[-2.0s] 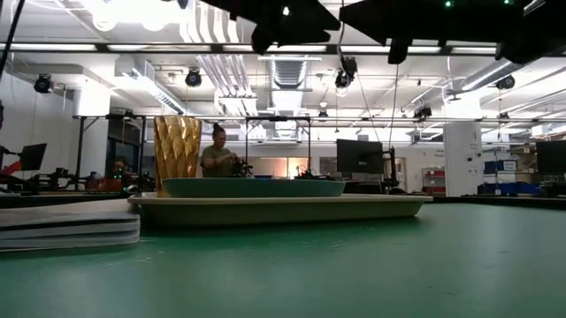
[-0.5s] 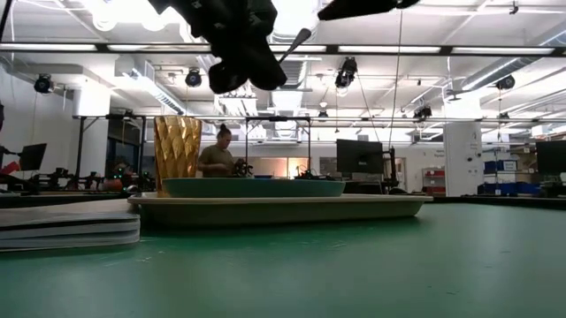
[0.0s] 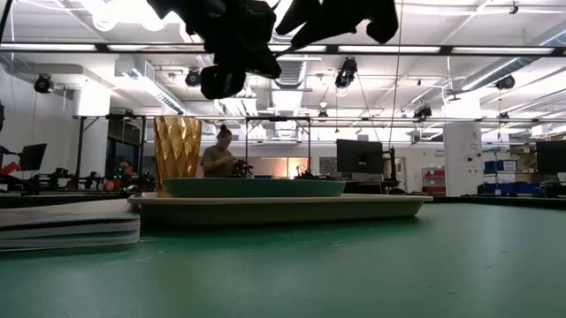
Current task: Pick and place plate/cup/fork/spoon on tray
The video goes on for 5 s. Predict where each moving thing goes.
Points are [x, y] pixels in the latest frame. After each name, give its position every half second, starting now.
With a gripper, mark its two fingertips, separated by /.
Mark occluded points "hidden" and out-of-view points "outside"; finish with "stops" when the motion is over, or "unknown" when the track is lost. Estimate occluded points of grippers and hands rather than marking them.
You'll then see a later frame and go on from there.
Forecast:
metal spoon: [273, 60] [270, 61] [273, 66] [289, 81] [307, 100] [320, 166] [326, 182] hidden hidden hidden hidden
robot's left gripper: [277, 72]/[277, 72] [266, 74]/[266, 74] [266, 74]/[266, 73] [264, 57]/[265, 39] [264, 9]/outside [263, 3]/outside [264, 1]/outside [265, 0]/outside [265, 2]/outside outside outside
robot's right gripper: [292, 38]/[282, 28] [283, 71]/[275, 62] [285, 72]/[284, 71] [306, 88]/[305, 88] [330, 115]/[330, 115] [347, 174]/[346, 174] [349, 193]/[349, 193] [340, 202]/[336, 201] [334, 163]/[323, 164] [337, 100]/[331, 102] [378, 26]/[375, 28]

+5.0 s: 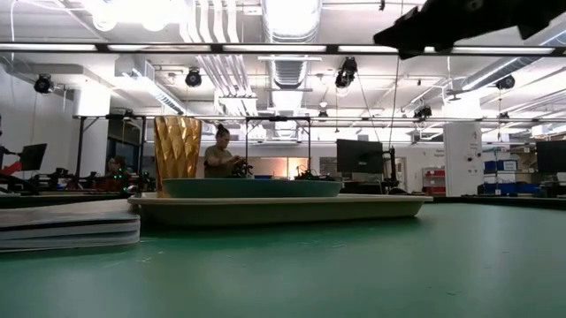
robot's left gripper: outside outside [113, 12]/[113, 12] [124, 61]/[124, 61] [128, 56]/[128, 56] stops
robot's right gripper: [378, 26]/[375, 28] [423, 13]/[420, 15] [460, 21]/[457, 23] [473, 26]/[470, 27] [470, 71]/[466, 71] [467, 81]/[464, 81] stops

